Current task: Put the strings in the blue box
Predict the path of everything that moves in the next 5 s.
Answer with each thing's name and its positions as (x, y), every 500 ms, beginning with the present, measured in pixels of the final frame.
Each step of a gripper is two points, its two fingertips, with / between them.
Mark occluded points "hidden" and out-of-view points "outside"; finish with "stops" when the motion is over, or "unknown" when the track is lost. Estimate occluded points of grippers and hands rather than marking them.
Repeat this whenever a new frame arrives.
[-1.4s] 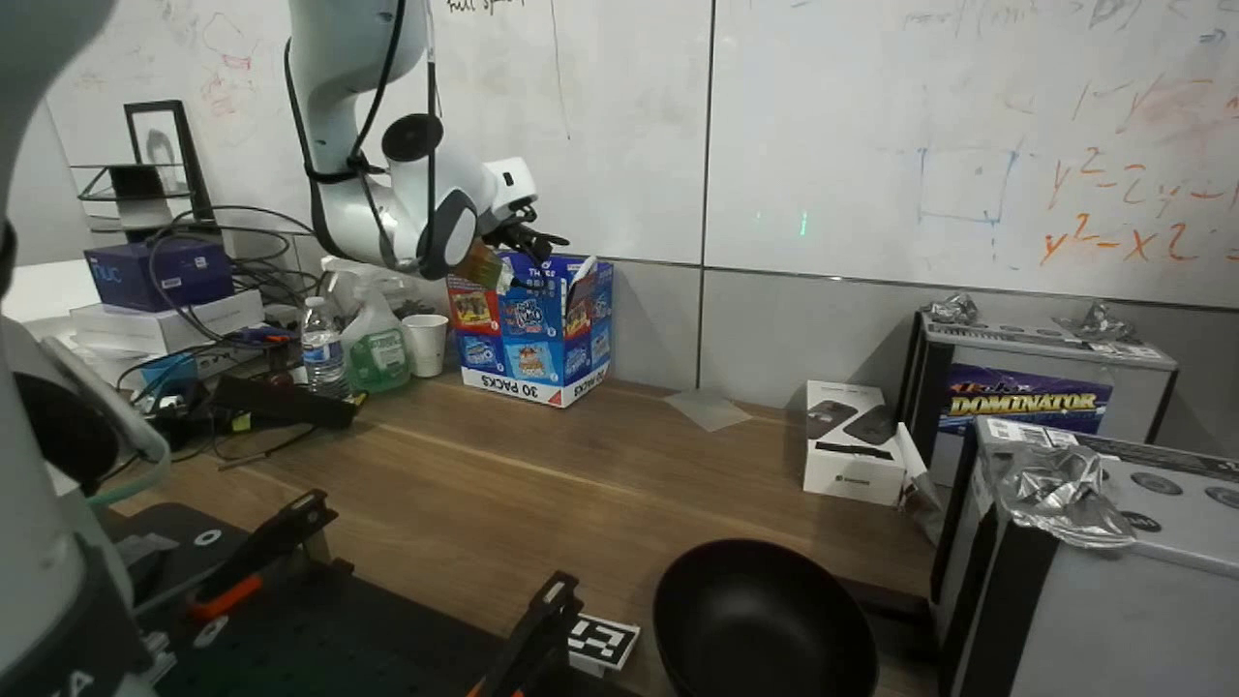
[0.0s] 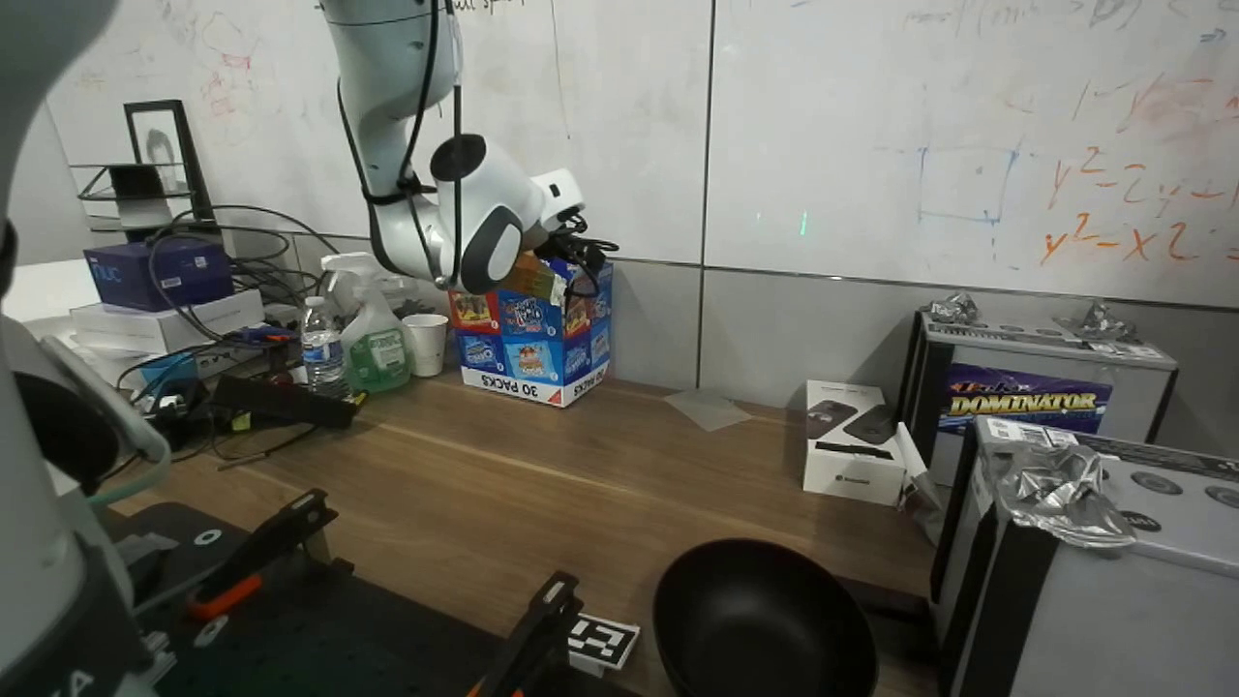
gripper: (593, 269)/(550, 259) (585, 265)/(543, 254) (577, 265)/(535, 254) (571, 259)/(529, 248) (569, 260)/(527, 249) (557, 269)/(515, 259) (557, 270)/(514, 260) (611, 254)/(567, 254) (679, 275)/(625, 286) (740, 345)/(659, 350) (710, 298)/(629, 299)

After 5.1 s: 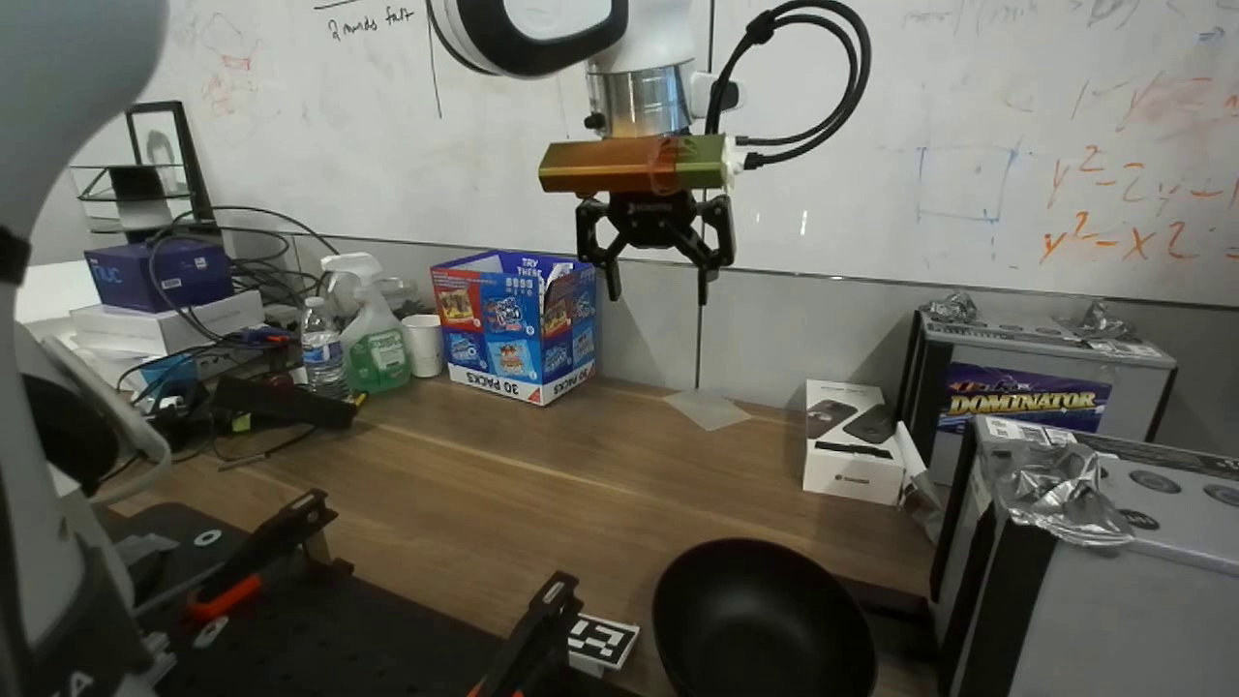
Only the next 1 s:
gripper: (698, 295)/(618, 294) (648, 242)/(564, 236) (637, 202)/(542, 204)

